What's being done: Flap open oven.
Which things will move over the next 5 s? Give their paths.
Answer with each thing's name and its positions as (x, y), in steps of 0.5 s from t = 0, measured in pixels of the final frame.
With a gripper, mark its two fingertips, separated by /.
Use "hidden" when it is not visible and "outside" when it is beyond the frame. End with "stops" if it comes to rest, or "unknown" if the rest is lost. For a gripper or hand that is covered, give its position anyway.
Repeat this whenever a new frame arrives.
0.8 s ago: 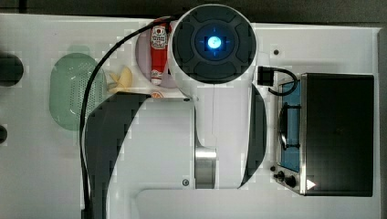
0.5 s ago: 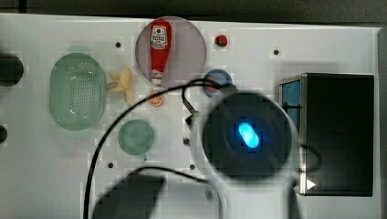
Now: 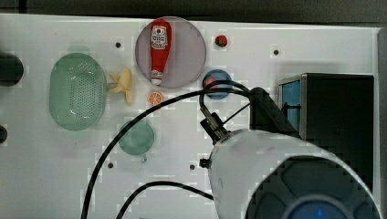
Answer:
blue oven door with black handle: (290, 126) hidden hidden hidden hidden (290, 126) (290, 126) (284, 126) (273, 125) (265, 125) (257, 124)
gripper: (239, 164)/(218, 135) (229, 148)/(220, 138) (274, 134)/(262, 126) (309, 130)/(297, 126) (304, 137)/(294, 135) (301, 135)/(291, 134) (302, 133)/(291, 133) (292, 129)/(282, 129) (265, 125)/(256, 126) (238, 127)/(230, 128) (234, 123)/(227, 124)

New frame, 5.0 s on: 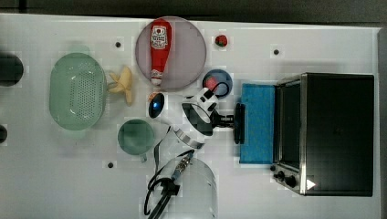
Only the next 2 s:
gripper: (234, 124)/(227, 125) (220, 111)/(212, 108) (207, 104)/(199, 96) (221, 133)/(212, 122) (217, 140)/(208, 128)

